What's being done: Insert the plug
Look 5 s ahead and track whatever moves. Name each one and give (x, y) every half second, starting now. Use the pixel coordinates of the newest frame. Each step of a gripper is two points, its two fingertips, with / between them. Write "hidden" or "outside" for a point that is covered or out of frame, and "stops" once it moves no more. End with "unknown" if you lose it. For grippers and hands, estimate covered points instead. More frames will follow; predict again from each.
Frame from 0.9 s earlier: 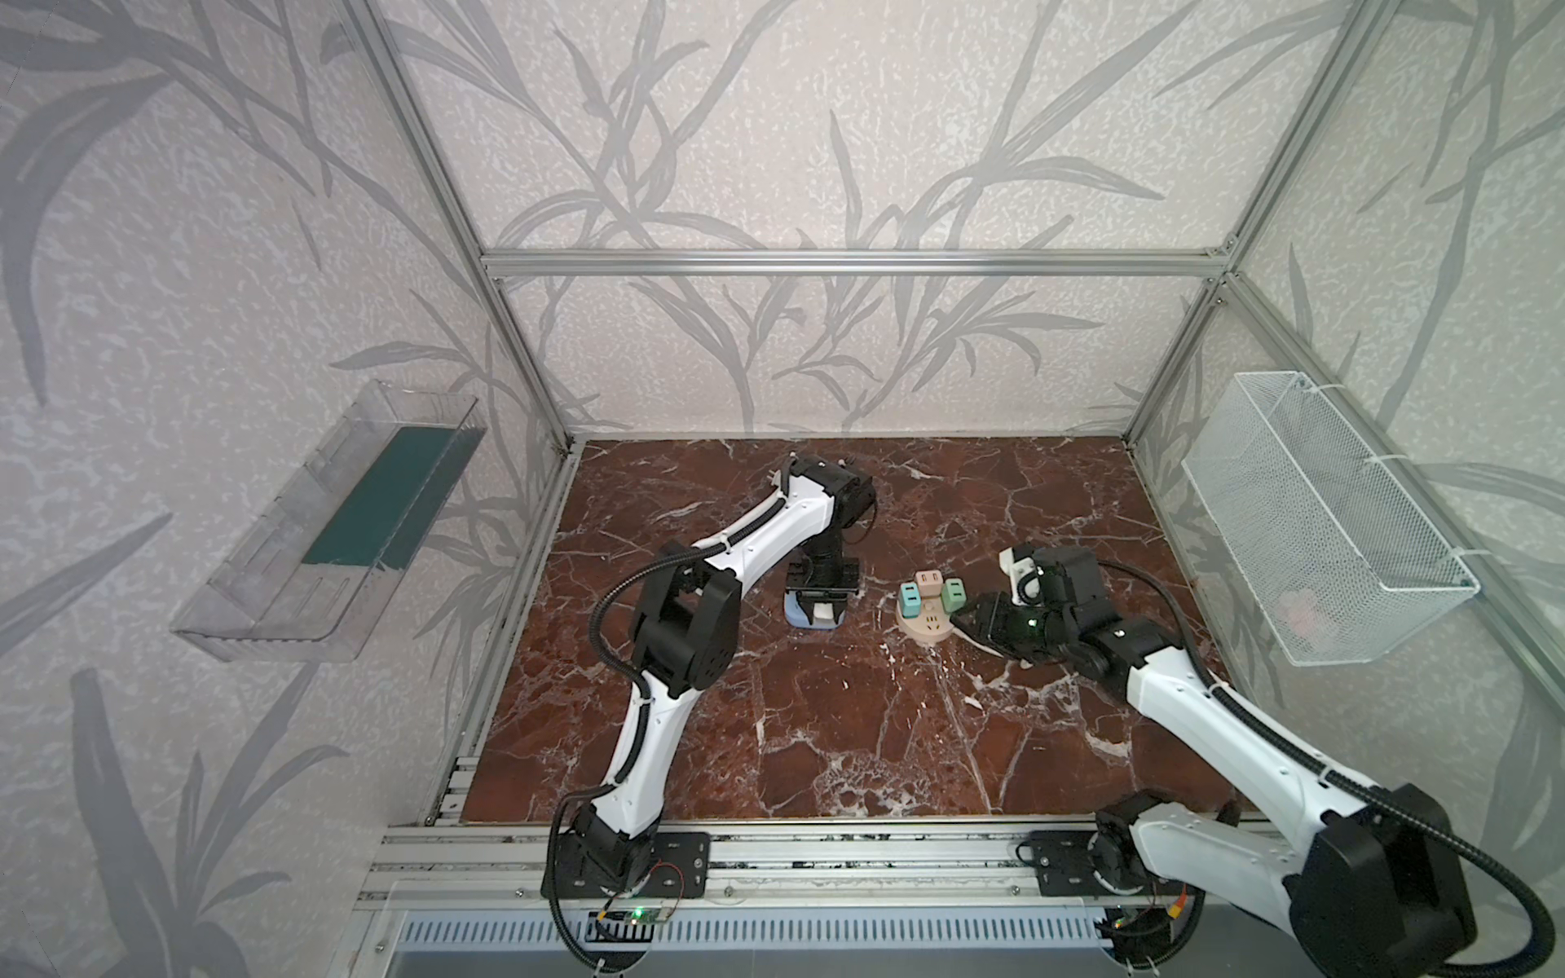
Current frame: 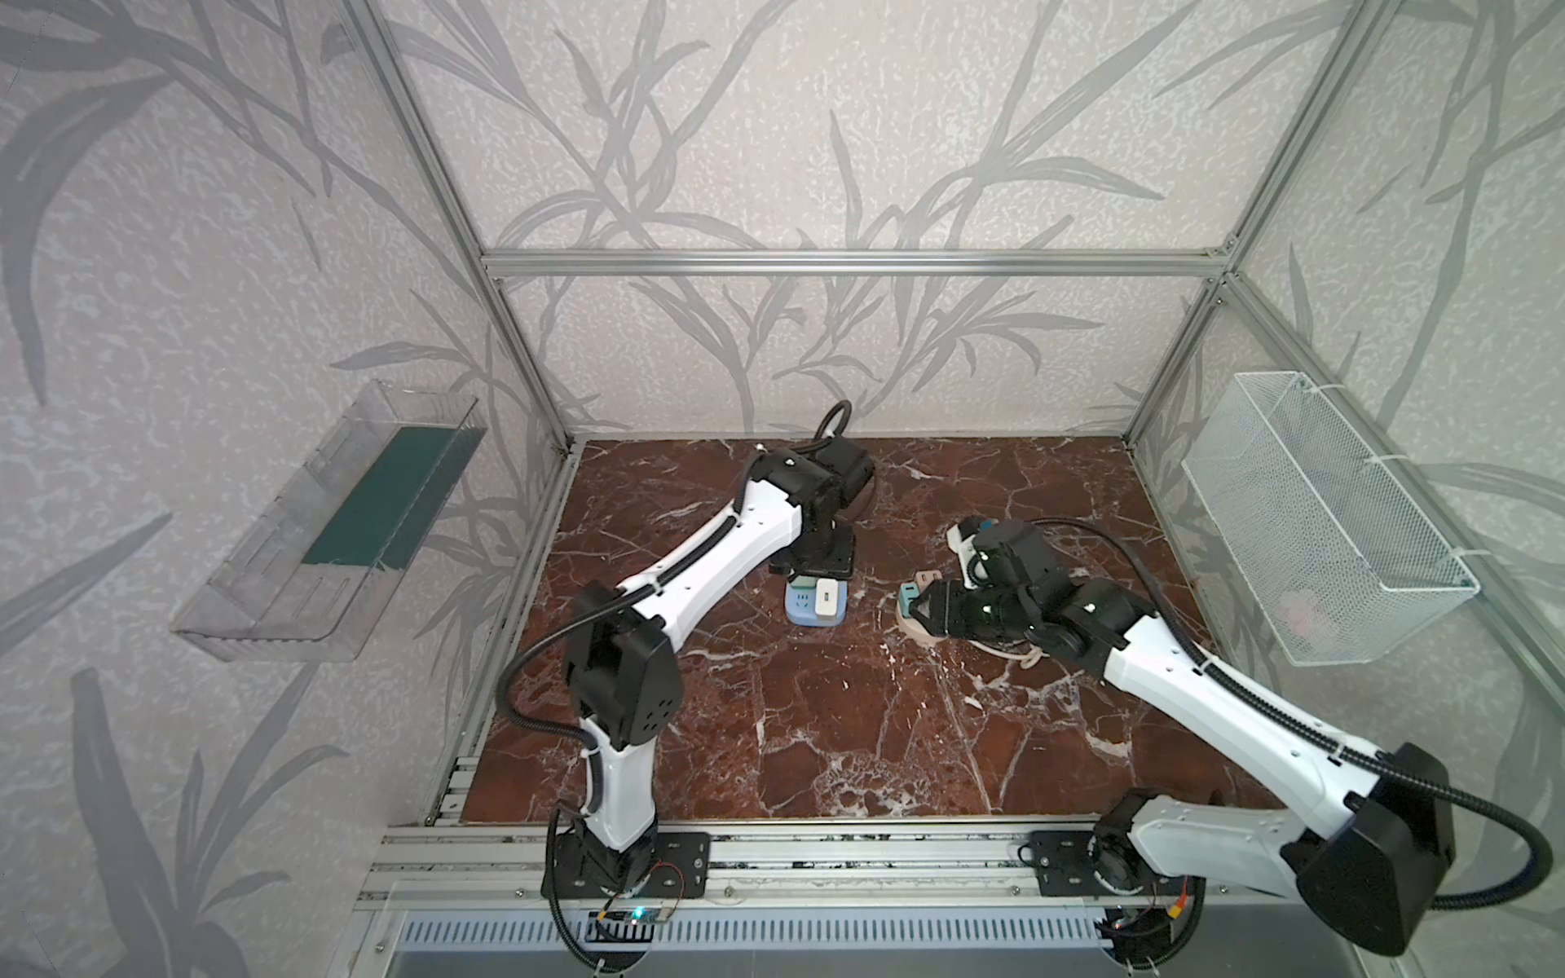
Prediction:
blue power strip with plugs: (817, 601) (817, 601) (817, 601) (817, 601) (816, 599) (814, 593) (812, 587) (835, 618) (853, 653) stops
robot's left gripper: (794, 569)/(837, 572) (683, 579)/(729, 564) (683, 576)/(725, 558) (696, 578)/(736, 561) (700, 578)/(738, 562) (702, 578)/(739, 562) (705, 578)/(741, 562) (708, 576)/(745, 560) stops
robot's right gripper: (910, 609)/(935, 612) (798, 592)/(834, 587) (802, 575)/(838, 571) (811, 573)/(847, 571) (810, 584)/(844, 583) (816, 594)/(836, 593) (816, 577)/(833, 575) (851, 623)/(868, 619) (861, 641)/(879, 638) stops

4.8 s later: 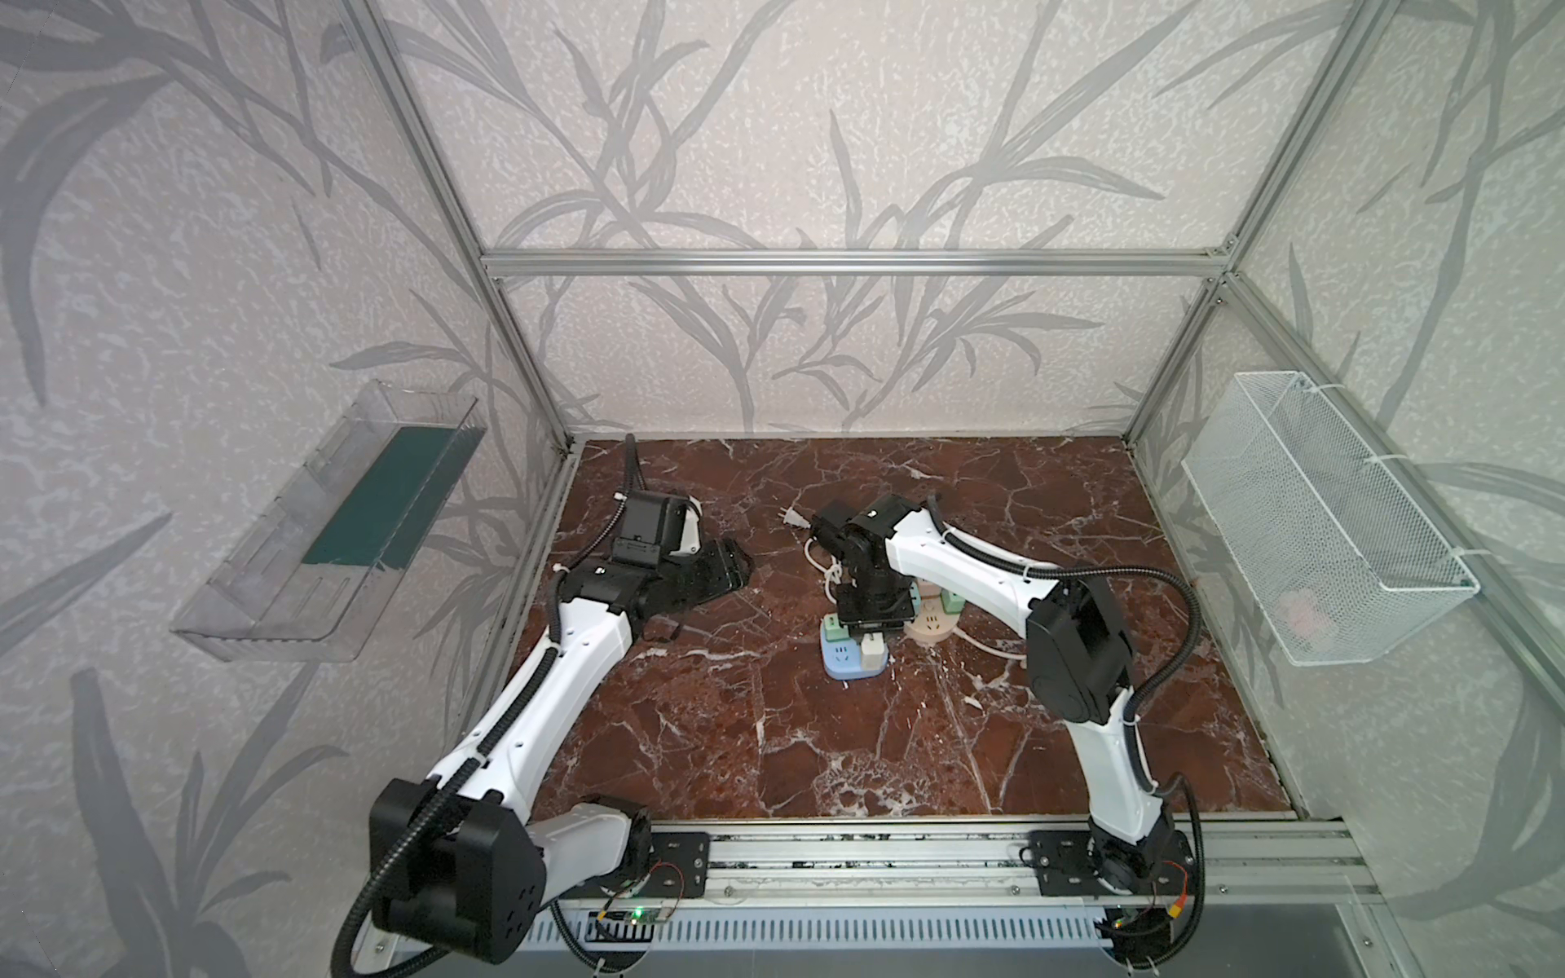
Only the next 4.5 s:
robot's left gripper: (718, 579)/(752, 563) (717, 579)/(752, 564) (714, 579)/(751, 563) (697, 579)/(743, 561) (667, 591)/(727, 574) (678, 565)/(743, 567) (574, 581)/(636, 558) (593, 585)/(651, 568) stops
robot's right gripper: (860, 647)/(878, 645) (847, 636)/(866, 638) (825, 624)/(862, 626) (828, 606)/(889, 604) (922, 608)/(983, 608) (921, 628)/(981, 609) (927, 641)/(984, 613) (1011, 588)/(1076, 575) (1002, 589)/(1060, 580) (1004, 570)/(1063, 563)

